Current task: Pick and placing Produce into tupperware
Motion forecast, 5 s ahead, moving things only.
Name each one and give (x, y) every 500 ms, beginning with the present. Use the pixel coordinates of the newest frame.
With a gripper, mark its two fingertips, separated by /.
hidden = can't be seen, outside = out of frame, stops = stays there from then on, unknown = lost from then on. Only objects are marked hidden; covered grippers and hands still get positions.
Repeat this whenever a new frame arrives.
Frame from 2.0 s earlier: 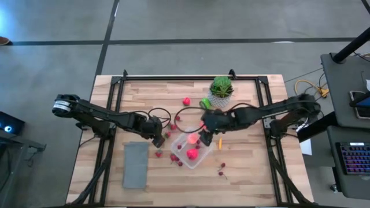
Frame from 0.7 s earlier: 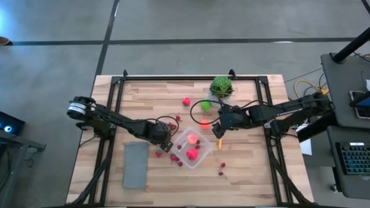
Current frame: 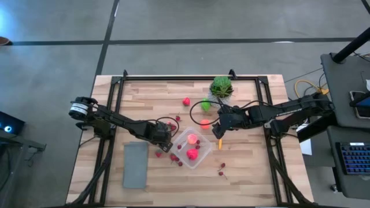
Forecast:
robot's left gripper: (162, 140)/(166, 142) (175, 135)/(177, 139) (185, 145)/(187, 150) (184, 143)/(188, 151) (164, 133)/(168, 142) (160, 131)/(164, 140) stops
robot's right gripper: (213, 125)/(219, 119) (213, 125)/(219, 119) (214, 127)/(219, 120) (217, 129)/(223, 122) (213, 126)/(221, 122) (202, 125)/(211, 120) (199, 127)/(209, 122) (201, 128)/(210, 123) (201, 127)/(209, 123) (202, 127)/(209, 123) (201, 124)/(208, 119)

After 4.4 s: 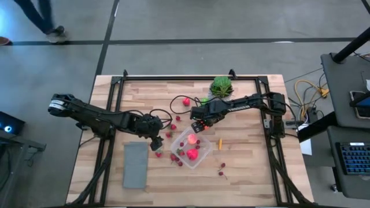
round orange fruit: (205, 124) (202, 129) (200, 134) (201, 142) (201, 146) stops
robot's left gripper: (159, 130)/(164, 139) (159, 130)/(164, 139) (159, 128)/(164, 137) (159, 128)/(165, 136) (160, 128)/(165, 137) (157, 148)/(158, 159) (155, 149)/(160, 157) (156, 153)/(163, 158) stops
robot's right gripper: (202, 127)/(208, 123) (202, 123)/(208, 119) (197, 138)/(202, 132) (197, 146)/(202, 138) (199, 134)/(207, 124) (225, 114)/(236, 107) (223, 113)/(234, 106) stops

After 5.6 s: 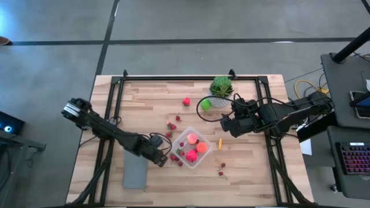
robot's left gripper: (159, 153)/(163, 156) (175, 140)/(177, 144) (183, 140)/(185, 145) (178, 136)/(182, 144) (170, 132)/(174, 140) (169, 133)/(173, 141) stops
robot's right gripper: (222, 114)/(233, 107) (222, 114)/(233, 107) (223, 114)/(233, 108) (225, 125)/(235, 119) (218, 144)/(228, 142) (219, 142)/(229, 141) (215, 145)/(226, 144) (215, 142)/(226, 141) (218, 142)/(224, 141) (218, 143)/(223, 142) (219, 143)/(221, 143)

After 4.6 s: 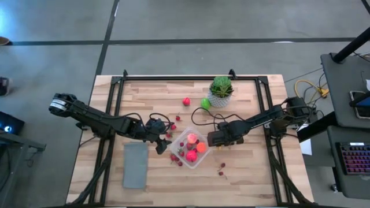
yellow-orange fruit slice: (220, 144) hidden hidden hidden hidden (197, 149) stops
robot's right gripper: (219, 143)/(223, 143) (219, 143)/(221, 143) (218, 142)/(220, 142) (204, 137)/(206, 136) (192, 142)/(196, 139) (210, 125)/(216, 121) (215, 122)/(222, 117) stops

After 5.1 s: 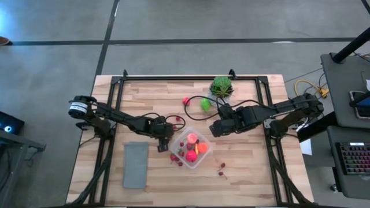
red strawberry: hidden hidden (166, 133) (173, 142) (180, 148) (181, 146) stops
robot's left gripper: (169, 133)/(170, 139) (169, 134)/(170, 138) (167, 130)/(168, 134) (175, 142)/(175, 146) (181, 149)/(181, 153) (180, 144)/(181, 151) (177, 141)/(178, 151) (168, 132)/(170, 141) stops
robot's right gripper: (217, 122)/(224, 118) (217, 122)/(224, 118) (217, 123)/(224, 118) (220, 125)/(227, 119) (221, 126)/(227, 120) (220, 126)/(227, 119) (221, 132)/(228, 126) (220, 160)/(225, 155) (224, 168)/(232, 166) (222, 169)/(229, 167) (219, 165)/(227, 163)

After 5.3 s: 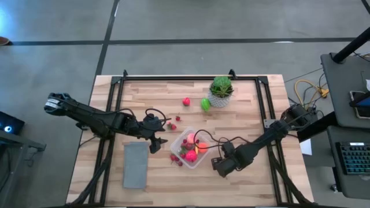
robot's left gripper: (165, 131)/(168, 140) (165, 130)/(168, 139) (165, 130)/(168, 139) (165, 129)/(167, 139) (165, 129)/(167, 139) (165, 129)/(167, 138) (164, 128)/(167, 138) (162, 128)/(165, 137) (164, 126)/(166, 135) (164, 119)/(166, 128) (169, 121)/(169, 131)
robot's right gripper: (220, 164)/(228, 163) (221, 163)/(227, 163) (219, 165)/(226, 164) (221, 165)/(226, 164) (222, 166)/(225, 166) (215, 152)/(217, 151) (199, 143)/(202, 142) (197, 138)/(202, 135) (205, 133)/(208, 127) (213, 126)/(214, 120) (216, 121)/(217, 115)

